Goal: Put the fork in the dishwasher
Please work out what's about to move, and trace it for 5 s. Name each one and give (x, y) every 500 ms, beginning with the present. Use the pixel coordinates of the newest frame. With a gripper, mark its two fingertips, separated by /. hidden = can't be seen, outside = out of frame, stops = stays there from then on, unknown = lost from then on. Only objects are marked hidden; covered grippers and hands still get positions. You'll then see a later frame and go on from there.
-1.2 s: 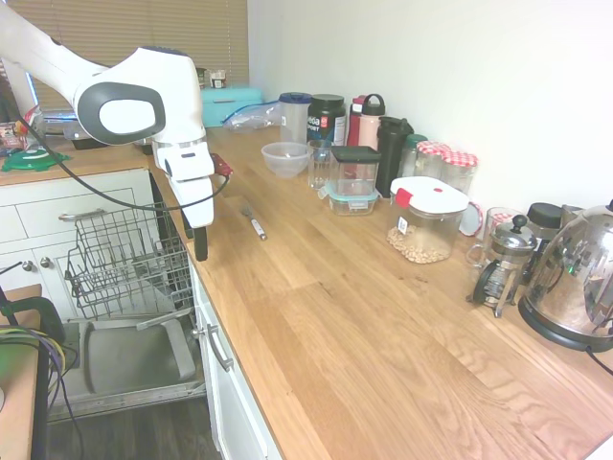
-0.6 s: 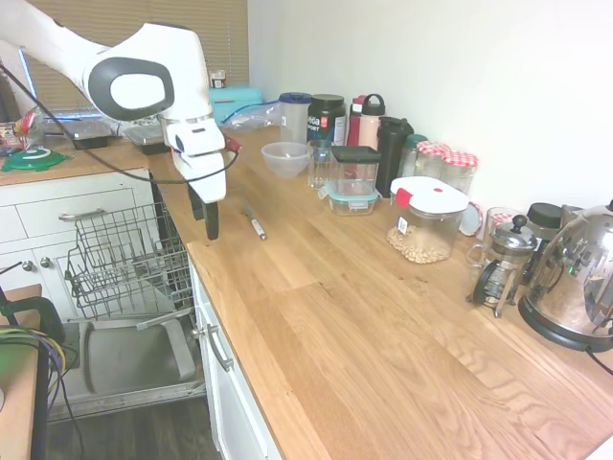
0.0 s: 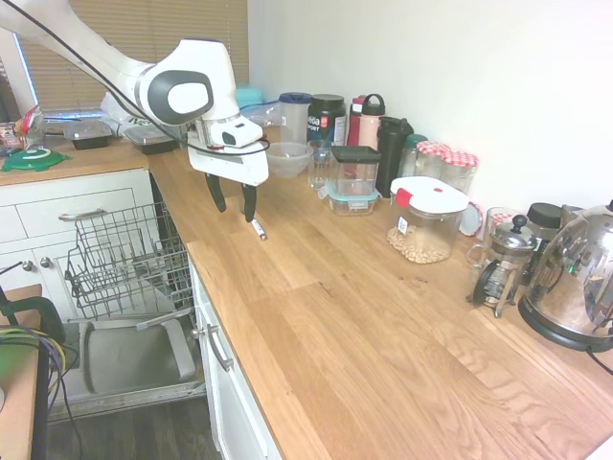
white-handled fork: (254, 223) (254, 223) (254, 223) (254, 223) (260, 222) (265, 221) (260, 219) (214, 196) (135, 160) (128, 202) (143, 239)
robot gripper: (222, 211)/(249, 221) (229, 215)/(257, 225) (237, 219)/(265, 229) (244, 223)/(273, 232) (251, 225)/(269, 230) (258, 226)/(265, 229) (252, 222)/(258, 224) (206, 199)/(213, 200) (125, 166)/(132, 164) (116, 204)/(125, 203) (132, 239)/(141, 238)

